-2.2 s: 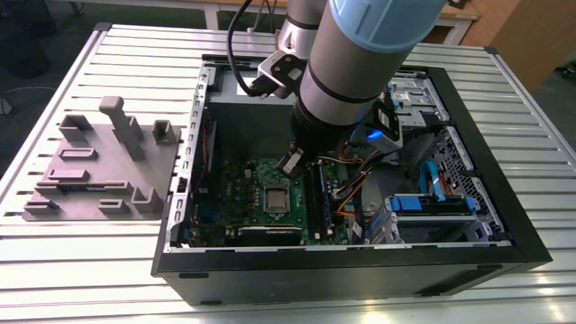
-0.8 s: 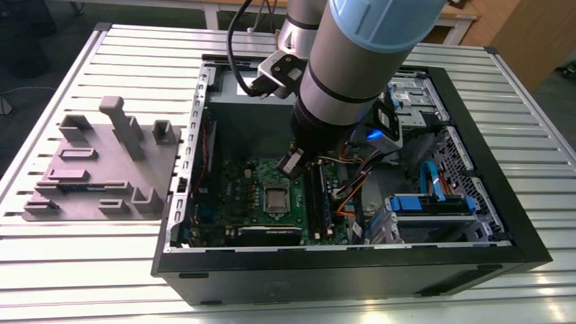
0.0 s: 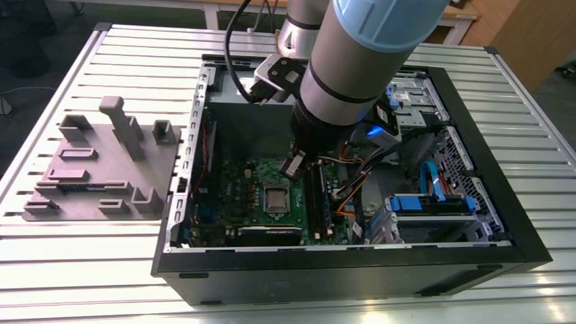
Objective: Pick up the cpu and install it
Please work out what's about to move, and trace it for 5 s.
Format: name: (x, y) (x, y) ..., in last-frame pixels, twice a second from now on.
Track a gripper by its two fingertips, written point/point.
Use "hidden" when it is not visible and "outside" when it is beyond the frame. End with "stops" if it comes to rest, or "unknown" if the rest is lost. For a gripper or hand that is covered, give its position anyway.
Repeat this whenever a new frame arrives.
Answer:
gripper: (301, 170)/(301, 170) (303, 171)/(303, 171) (305, 171)/(305, 171) (303, 169)/(303, 169) (303, 164)/(303, 164) (305, 165)/(305, 165) (305, 165)/(305, 165) (308, 165)/(308, 165) stops

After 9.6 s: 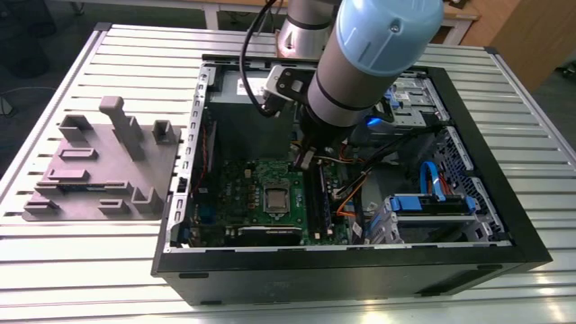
gripper: (307, 157)/(307, 157) (306, 156)/(306, 157) (305, 157)/(305, 157) (304, 162)/(304, 162) (304, 162)/(304, 162) (304, 162)/(304, 162) (304, 164)/(304, 164) (304, 166)/(304, 166) stops

